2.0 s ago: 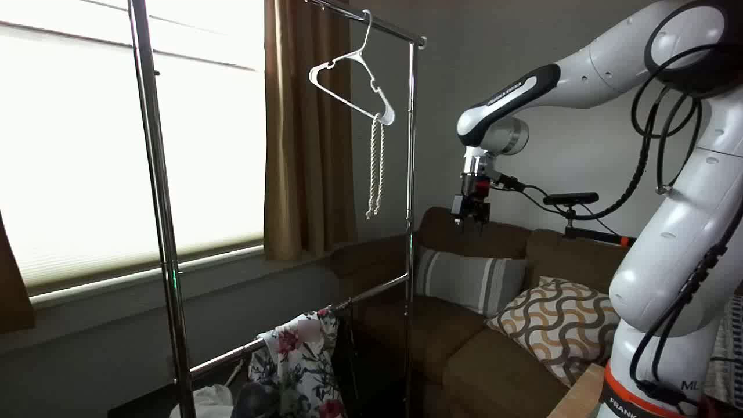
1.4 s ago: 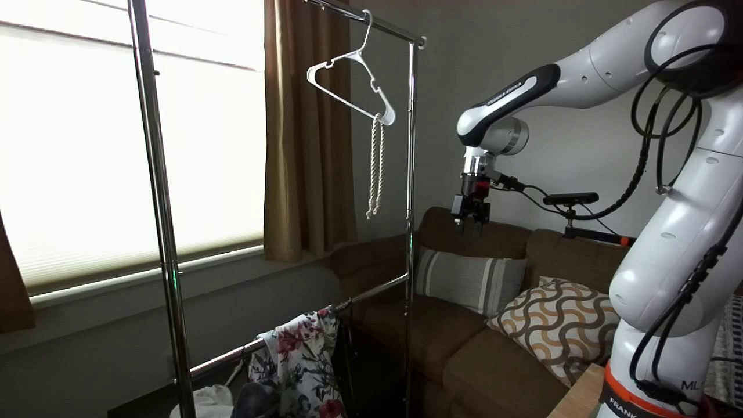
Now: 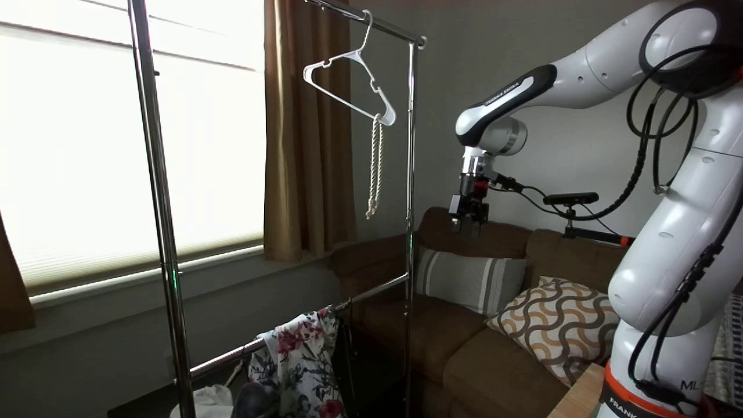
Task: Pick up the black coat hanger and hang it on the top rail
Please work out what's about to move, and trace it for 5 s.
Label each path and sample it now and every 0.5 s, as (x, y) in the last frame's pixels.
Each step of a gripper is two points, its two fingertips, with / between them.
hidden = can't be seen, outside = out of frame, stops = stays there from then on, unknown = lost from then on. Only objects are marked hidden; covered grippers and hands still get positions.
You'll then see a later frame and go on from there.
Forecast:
gripper: (475, 237)/(458, 234) (434, 249)/(415, 243) (423, 264)/(403, 259) (419, 264)/(398, 259) (397, 290)/(366, 290) (374, 324)/(342, 327) (372, 322)/(340, 334) (362, 382)/(320, 391) (361, 403)/(317, 409) (338, 385)/(299, 378) (382, 350)/(350, 350)

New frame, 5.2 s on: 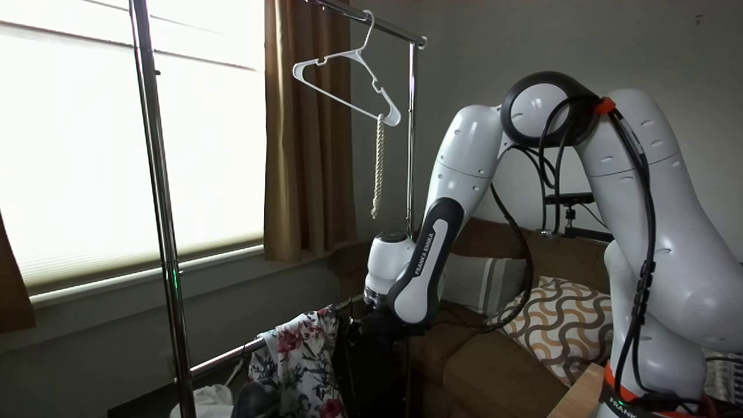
black coat hanger: (349, 362) (349, 362) (349, 362) (349, 362) (349, 362) (349, 362) (349, 362) (349, 362) (351, 356) (353, 349) (357, 342)
gripper: (387, 349)/(356, 351) (390, 349)/(360, 352) (388, 374)/(355, 377) (376, 381)/(342, 384) (372, 379)/(338, 382) (370, 378)/(337, 380) (369, 374)/(338, 380) (361, 387)/(346, 391) (357, 384)/(355, 384) (350, 366)/(348, 366) (385, 340)/(383, 340)

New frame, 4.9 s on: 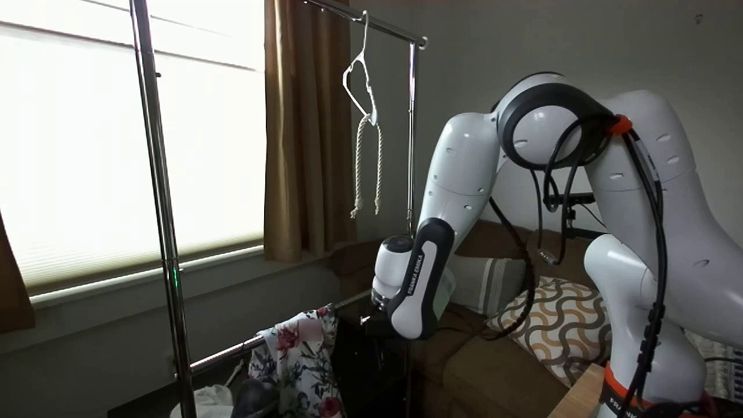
black coat hanger: (355, 344) (367, 332) (379, 321) (387, 312) (386, 311) (384, 313) (384, 305) (383, 297) (387, 273) (395, 224) (371, 190)
gripper: (380, 343)/(379, 343) (409, 334)/(407, 334) (418, 329)/(416, 330) (421, 328)/(419, 329) (416, 324)/(415, 326) (430, 314)/(429, 315) (421, 291)/(422, 292) (420, 277)/(420, 278) (432, 267)/(433, 268) (438, 226)/(439, 227) (416, 208)/(417, 208)

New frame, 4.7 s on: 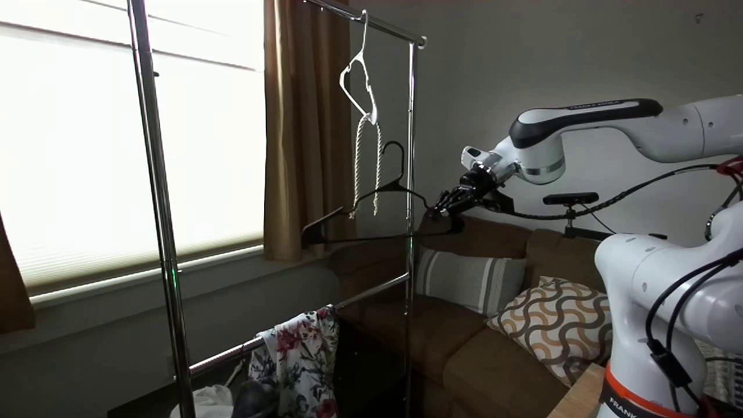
black coat hanger: (385, 209) (358, 174) (339, 149) (332, 139) (321, 136) (306, 129) (301, 107) (297, 80) (293, 57) (293, 41) (279, 43)
gripper: (431, 220)/(432, 221) (402, 195)/(402, 195) (368, 185)/(368, 185) (368, 167)/(367, 168) (362, 165)/(361, 166) (332, 155)/(330, 155) (329, 119)/(328, 119) (328, 105)/(326, 105) (323, 88)/(321, 88) (323, 68)/(321, 68) (307, 70)/(305, 70)

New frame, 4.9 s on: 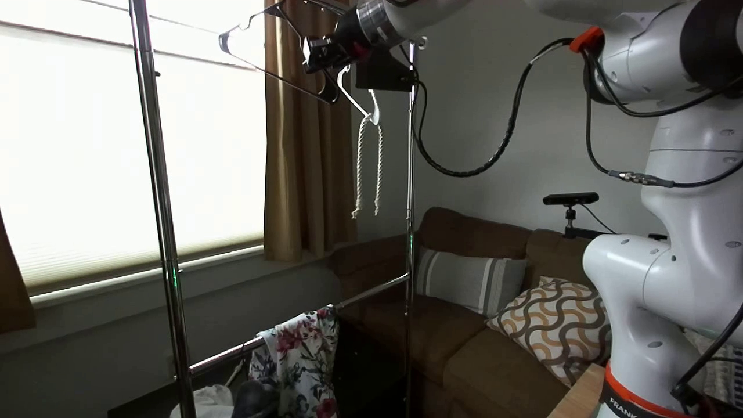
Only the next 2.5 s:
gripper: (309, 69)/(307, 69) (301, 68)/(299, 68) (307, 80)/(300, 80) (327, 64)/(300, 63) (361, 29)/(328, 22) (400, 3)/outside

